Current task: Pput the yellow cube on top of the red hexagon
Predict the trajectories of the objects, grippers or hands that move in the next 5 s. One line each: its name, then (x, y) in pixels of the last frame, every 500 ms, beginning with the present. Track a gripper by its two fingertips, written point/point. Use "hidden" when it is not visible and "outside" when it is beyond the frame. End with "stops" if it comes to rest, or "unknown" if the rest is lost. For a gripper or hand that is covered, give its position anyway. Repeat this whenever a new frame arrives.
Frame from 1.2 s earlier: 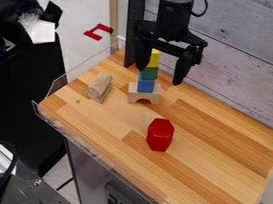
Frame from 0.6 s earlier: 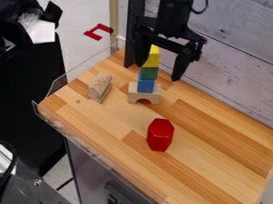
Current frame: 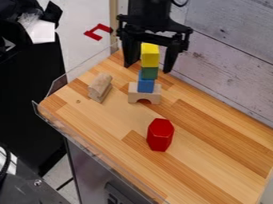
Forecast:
yellow cube: (150, 55) (150, 55) (150, 55) (150, 55) (150, 55) (150, 55) (148, 52) (146, 51) (157, 73) (159, 90) (160, 107)
black robot gripper: (130, 63)/(166, 72) (124, 49)/(164, 53) (128, 51)/(168, 55) (132, 52)/(171, 56) (132, 55)/(169, 57) (136, 58)/(164, 59) (136, 57)/(159, 58) (134, 55)/(157, 59) (145, 76)/(168, 82) (145, 93)/(167, 100) (146, 109)/(167, 117)

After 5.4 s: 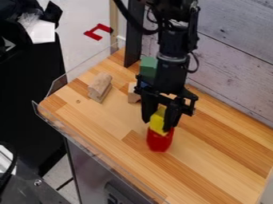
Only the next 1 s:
black robot gripper: (146, 122)/(167, 131) (142, 112)/(171, 125) (143, 91)/(177, 106)

